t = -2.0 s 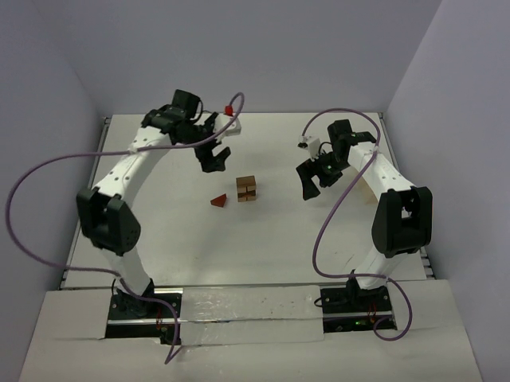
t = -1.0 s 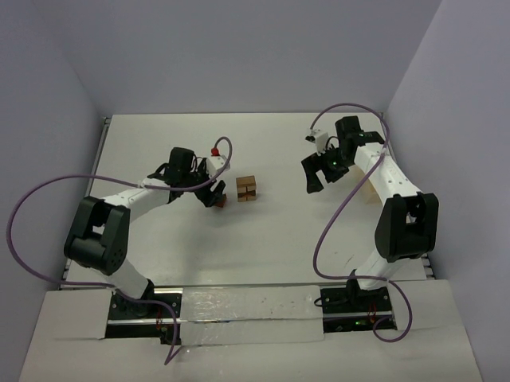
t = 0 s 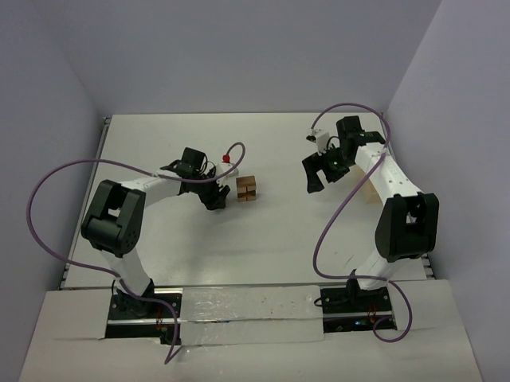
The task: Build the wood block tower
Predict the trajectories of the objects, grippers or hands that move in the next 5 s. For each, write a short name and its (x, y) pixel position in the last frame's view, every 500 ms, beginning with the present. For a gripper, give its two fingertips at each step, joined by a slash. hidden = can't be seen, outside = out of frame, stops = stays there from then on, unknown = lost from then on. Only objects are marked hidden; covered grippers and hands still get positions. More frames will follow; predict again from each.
red triangular wood block: hidden (219, 201) (219, 205) (223, 207) (224, 214) (223, 216) (222, 217) hidden hidden hidden (243, 184)
robot's left gripper: (219, 195)/(225, 207) (219, 198)/(223, 206) (220, 202)/(223, 207) (222, 204)/(222, 209) (225, 213)/(223, 216) (225, 215)/(223, 218) (226, 216)/(224, 219) (227, 215)/(225, 218) (227, 216)/(225, 218) (228, 214)/(223, 220) (199, 185)/(197, 193)
robot's right gripper: (309, 191)/(326, 179) (309, 191)/(326, 179) (310, 189)/(327, 178) (319, 171)/(333, 148) (261, 208)/(258, 184) (236, 221)/(231, 200) (226, 223)/(220, 203) (227, 226)/(222, 208) (228, 225)/(222, 210) (228, 222)/(224, 211) (247, 205)/(245, 194)

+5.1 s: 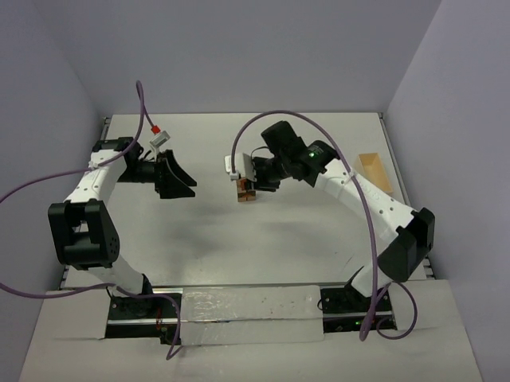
red triangular wood block: (243, 184) (244, 181) (245, 170) (274, 171) (282, 180) (284, 186) stops
robot's left gripper: (197, 183)/(195, 193) (183, 184)/(191, 202) (181, 181)/(192, 198) (185, 181)/(196, 198) (185, 177)/(196, 195) stops
robot's right gripper: (252, 189)/(251, 178) (249, 184)/(248, 174) (248, 173)/(246, 164) (277, 172)/(277, 164) (283, 187)/(284, 181) (285, 189)/(286, 183) (286, 191)/(288, 185) (286, 193)/(287, 185) (285, 193)/(287, 182) (283, 193)/(285, 184) (286, 190)/(287, 183)

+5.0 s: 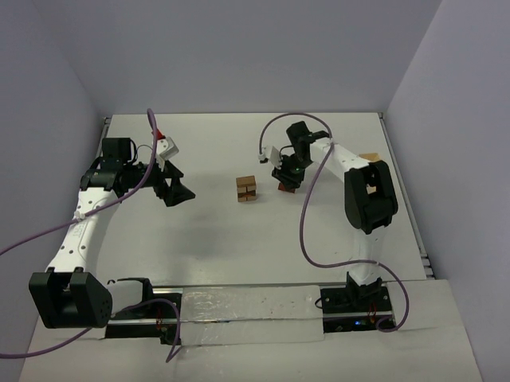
red triangular wood block: (286, 187) (276, 165) (259, 168) (248, 177) stops
robot's left gripper: (184, 175)/(195, 194) (185, 175)/(197, 193) (186, 176)/(197, 192) (181, 172)/(192, 187) (181, 172)/(192, 187) (181, 172)/(192, 187) (181, 172)/(192, 187) (181, 172)/(192, 187) (181, 172)/(192, 187) (180, 171)/(191, 185) (158, 163)/(179, 167)
robot's right gripper: (286, 190)/(287, 183) (277, 170)/(276, 162) (259, 173)/(257, 165) (249, 180)/(247, 172) (248, 182)/(245, 174) (246, 183)/(244, 175) (247, 183)/(245, 175) (246, 183)/(244, 175) (246, 184)/(244, 173) (245, 187)/(241, 164) (282, 139)/(302, 120)

